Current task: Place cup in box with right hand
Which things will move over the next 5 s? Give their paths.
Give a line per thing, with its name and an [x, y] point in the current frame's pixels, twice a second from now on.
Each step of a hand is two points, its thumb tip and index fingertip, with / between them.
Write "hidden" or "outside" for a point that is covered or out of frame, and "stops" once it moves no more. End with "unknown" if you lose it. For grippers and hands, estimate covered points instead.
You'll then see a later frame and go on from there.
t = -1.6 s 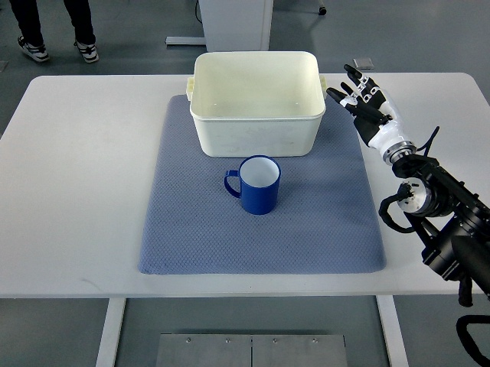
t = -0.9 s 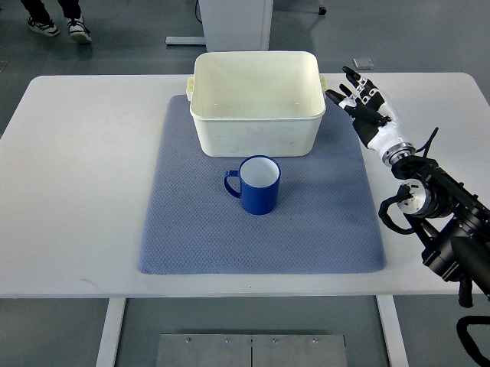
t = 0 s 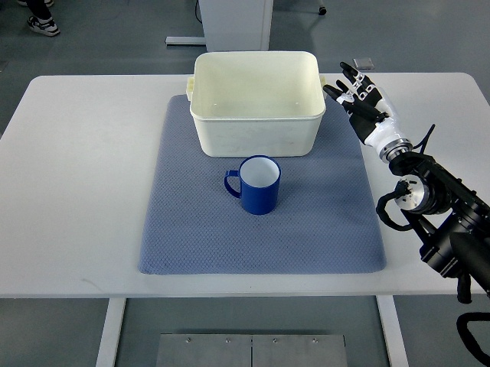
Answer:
black and white robot hand: [324, 87]/[341, 63] [331, 78]/[349, 53] [338, 68]/[356, 42] [322, 50]/[335, 10] [262, 101]/[260, 37] [256, 132]/[251, 71] [251, 162]/[244, 106] [247, 190]/[239, 138] [245, 197]/[239, 148] [242, 202]/[240, 155] [242, 202]/[241, 158]

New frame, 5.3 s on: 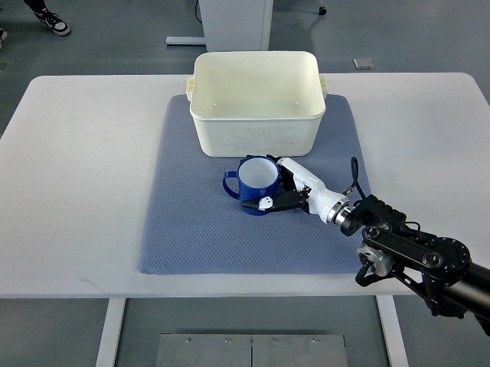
blue mug: [255, 186] [252, 183] [278, 164] [315, 78] [294, 32] [266, 39] [256, 64] [257, 76] [254, 125] [265, 122] [265, 122]
black and white robot hand: [242, 204]/[241, 161] [239, 197]/[244, 162] [264, 183]/[259, 142] [297, 101]/[292, 53] [274, 50]/[275, 6] [247, 54]/[251, 12] [237, 77]/[242, 39] [238, 88]/[243, 52] [239, 101]/[245, 57] [249, 93]/[256, 47] [307, 75]/[320, 35]

